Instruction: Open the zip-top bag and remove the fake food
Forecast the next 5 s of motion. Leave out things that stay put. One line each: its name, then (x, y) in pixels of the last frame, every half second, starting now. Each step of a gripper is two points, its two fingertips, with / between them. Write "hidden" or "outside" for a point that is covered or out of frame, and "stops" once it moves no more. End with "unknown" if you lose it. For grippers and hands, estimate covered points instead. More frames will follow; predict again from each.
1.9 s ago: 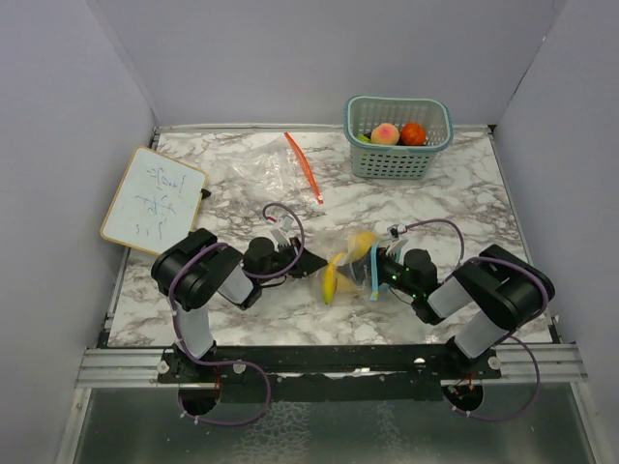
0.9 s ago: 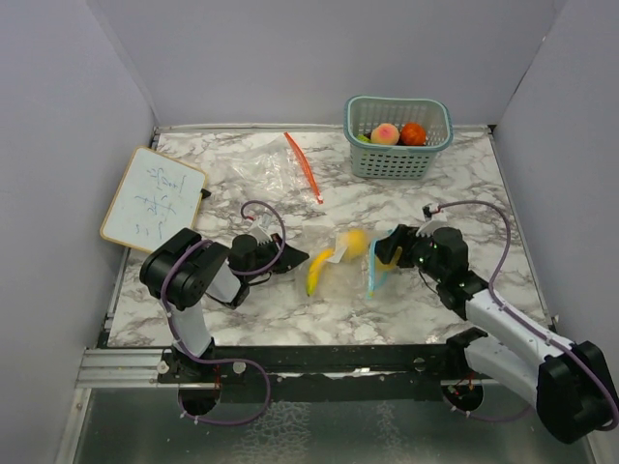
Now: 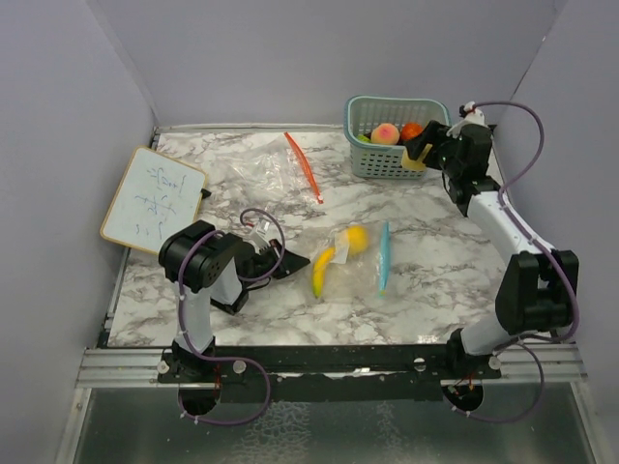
pale yellow fake fruit: (415, 159) (410, 121) (417, 144) stops
bright yellow fake lemon: (354, 239) (357, 241) (358, 242) (359, 242) (363, 243) (364, 243) (364, 242) (363, 241) (362, 239) (363, 238) (384, 226)
robot's right gripper: (407, 142)/(429, 148) (402, 106)/(424, 110) (408, 121)/(439, 123) (423, 202)/(433, 203) (398, 264)/(403, 264) (389, 273)/(394, 274) (370, 263)/(375, 263) (362, 242)/(379, 236) (348, 244)/(370, 236) (352, 243)/(370, 238) (377, 238)/(398, 234)

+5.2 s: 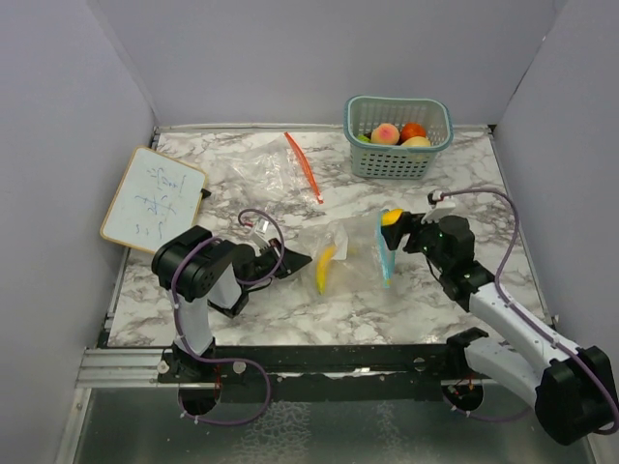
clear bag with blue zipper: (346, 254) (347, 261) (347, 263) (346, 264) (339, 259) (338, 255) (336, 253) (336, 247) (335, 247) (330, 250) (330, 253)
bright yellow fake lemon: (394, 220) (409, 141) (407, 100) (423, 125) stops
yellow fake banana: (324, 268) (324, 267) (323, 267) (320, 265) (316, 264) (314, 262) (314, 260) (323, 256) (326, 258) (326, 261) (340, 259)
robot's left gripper: (311, 257)/(311, 257) (310, 254)/(310, 254) (308, 252)/(308, 252) (308, 247)/(308, 247) (298, 245)/(298, 245) (298, 245)/(298, 245) (300, 247)/(300, 247) (311, 223)/(311, 223) (308, 249)/(308, 249) (309, 255)/(309, 255) (311, 259)/(311, 259)
robot's right gripper: (384, 227)/(407, 225) (399, 144)/(423, 147) (390, 101)/(420, 102) (404, 131)/(435, 132) (392, 239)/(405, 243) (388, 247)/(390, 248) (350, 249)/(351, 249) (343, 251)/(344, 251) (335, 252)/(347, 254) (317, 244)/(334, 246) (314, 242)/(331, 241)

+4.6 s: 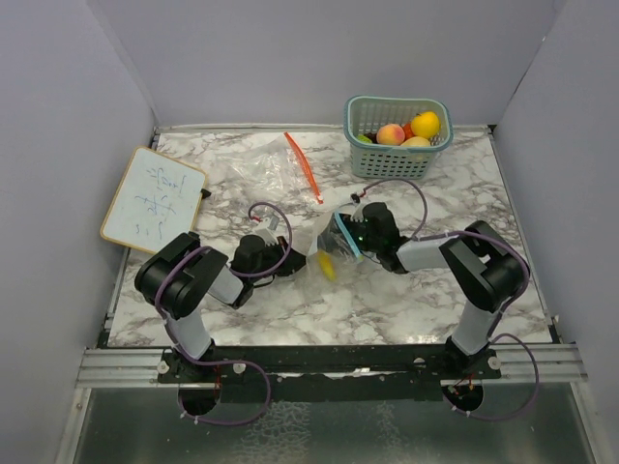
clear bag with blue zipper: (327, 251) (331, 254) (335, 256) (337, 256) (335, 253) (335, 254) (321, 240) (307, 225) stops
yellow fake banana: (325, 260) (347, 259) (368, 257) (385, 230) (394, 165) (393, 131) (374, 135) (365, 136) stops
robot's left gripper: (310, 259)/(310, 259) (311, 259)/(311, 259) (307, 259)/(307, 259) (301, 259)/(301, 259) (299, 258)/(299, 258) (301, 242)/(301, 242) (297, 215)/(297, 215) (263, 212)/(272, 210) (245, 215)/(268, 207) (237, 225)/(260, 216) (238, 227)/(260, 219)
robot's right gripper: (313, 243)/(332, 244) (321, 242)/(333, 241) (337, 247)/(347, 246) (380, 231)/(389, 232) (395, 157)/(404, 159) (388, 113)/(397, 115) (382, 121)/(406, 126) (403, 148)/(429, 152) (402, 218)/(427, 223) (411, 225)/(437, 232) (415, 226)/(441, 233)

